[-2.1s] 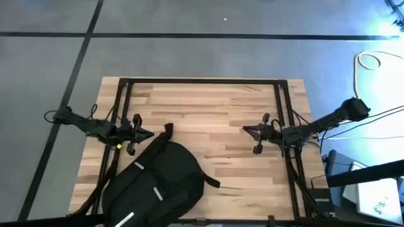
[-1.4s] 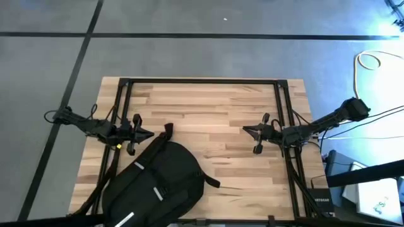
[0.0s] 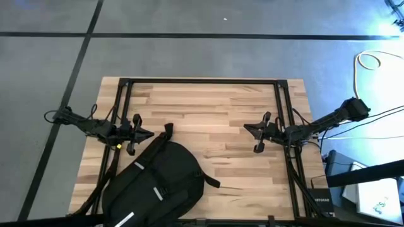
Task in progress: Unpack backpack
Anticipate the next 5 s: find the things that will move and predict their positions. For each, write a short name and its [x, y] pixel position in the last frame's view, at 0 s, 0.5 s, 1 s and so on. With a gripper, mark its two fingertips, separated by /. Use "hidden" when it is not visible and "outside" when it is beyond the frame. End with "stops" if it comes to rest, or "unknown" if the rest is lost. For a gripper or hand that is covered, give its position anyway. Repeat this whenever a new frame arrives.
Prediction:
black backpack: [153, 185] [153, 185] [153, 185] [153, 185] [153, 185] [153, 185] [153, 185] [156, 185] [159, 184] [169, 186] [171, 187]
robot's left gripper: [155, 135]/[155, 135] [155, 133]/[155, 133] [155, 131]/[154, 132] [148, 139]/[143, 147] [174, 162]/[170, 171] [146, 183]/[146, 189] [121, 210]/[123, 215] [106, 220]/[107, 225] [119, 221]/[119, 225] [145, 217]/[145, 221] [154, 216]/[154, 219]

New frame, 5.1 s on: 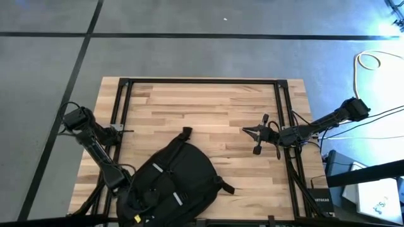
black backpack: [172, 187] [193, 159] [205, 135] [211, 123] [210, 123] [208, 123] [206, 122] [206, 122] [207, 123] [209, 123] [211, 124]
robot's left gripper: [156, 215]/[156, 216] [182, 179]/[182, 179] [209, 148]/[209, 148] [210, 138]/[210, 138] [210, 141]/[210, 141] [210, 141]/[210, 142] [210, 142]/[210, 142] [210, 144]/[211, 150] [213, 136]/[215, 149] [212, 136]/[214, 149] [204, 132]/[208, 144]
robot's right gripper: [242, 130]/[242, 129] [242, 130]/[242, 129] [243, 127]/[243, 127] [241, 149]/[240, 140] [234, 141]/[234, 132] [225, 140]/[223, 133] [224, 140]/[224, 140] [226, 133]/[226, 133] [230, 132]/[230, 132] [233, 128]/[233, 128] [234, 128]/[234, 128]

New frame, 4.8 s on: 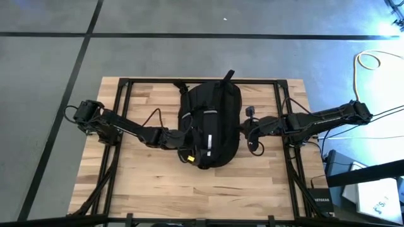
robot's left gripper: [211, 135]/[213, 148] [194, 133]/[197, 144] [188, 135]/[191, 148] [173, 135]/[177, 144] stops
robot's right gripper: [233, 128]/[233, 128] [237, 125]/[237, 125] [237, 124]/[237, 124] [244, 118]/[245, 114] [243, 112]/[253, 103] [240, 114]/[250, 107] [239, 116]/[244, 112] [242, 105]/[242, 105] [247, 106]/[249, 105] [242, 114]/[251, 105] [232, 118]/[237, 112]

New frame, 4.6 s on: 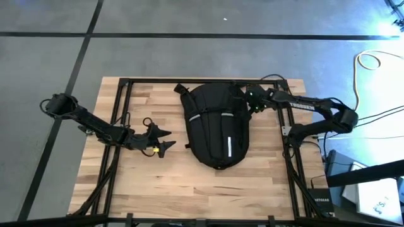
black backpack: [217, 124] [213, 125] [209, 125] [206, 126] [224, 112] [243, 99] [241, 102] [225, 116] [221, 121] [216, 127] [213, 129]
robot's right gripper: [240, 114]/[249, 106] [231, 117]/[236, 111] [228, 114]/[228, 114] [231, 107]/[231, 107] [248, 91]/[248, 91] [255, 77]/[255, 77] [242, 79]/[242, 79] [210, 102]/[210, 102] [195, 128]/[195, 128] [187, 125]/[187, 125] [181, 127]/[181, 122]

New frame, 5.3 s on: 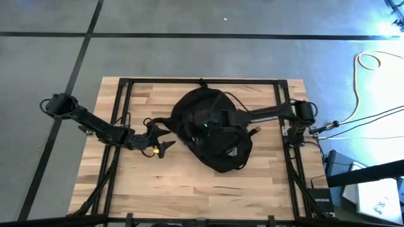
black backpack: [211, 129] [210, 129] [210, 129] [210, 129] [210, 129] [210, 129] [210, 129] [205, 130] stops
robot's left gripper: [171, 132]/[176, 141] [174, 138]/[175, 150] [170, 136]/[170, 147] [165, 131]/[164, 142] [158, 125]/[156, 137] [163, 129]/[161, 141] [187, 134]/[187, 146] [206, 137]/[207, 149] [207, 140]/[208, 152] [220, 146]/[220, 159] [224, 142]/[225, 154]
robot's right gripper: [183, 144]/[181, 134] [205, 157]/[202, 148] [224, 144]/[223, 135] [239, 136]/[238, 127] [253, 128]/[252, 119] [247, 122]/[249, 115] [248, 136]/[250, 131] [240, 142]/[241, 137] [227, 146]/[227, 146] [237, 134]/[237, 130] [243, 130]/[244, 126]

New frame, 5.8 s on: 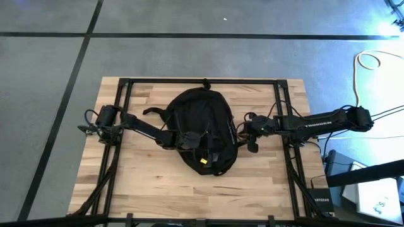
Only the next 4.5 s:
black backpack: [202, 130] [202, 130] [202, 130] [204, 133] [206, 139] [206, 136] [205, 128] [205, 126] stops
robot's left gripper: [223, 141]/[224, 152] [223, 140]/[224, 152] [223, 140]/[224, 152] [223, 140]/[224, 151] [223, 139]/[223, 151] [223, 137]/[223, 148] [222, 126]/[224, 136] [221, 121]/[223, 132] stops
robot's right gripper: [239, 137]/[239, 135] [240, 137]/[241, 135] [241, 140]/[241, 139] [239, 148]/[239, 148] [238, 154]/[238, 154] [238, 153]/[238, 153] [239, 155]/[239, 155] [239, 164]/[239, 164] [223, 169]/[223, 169] [209, 175]/[209, 175]

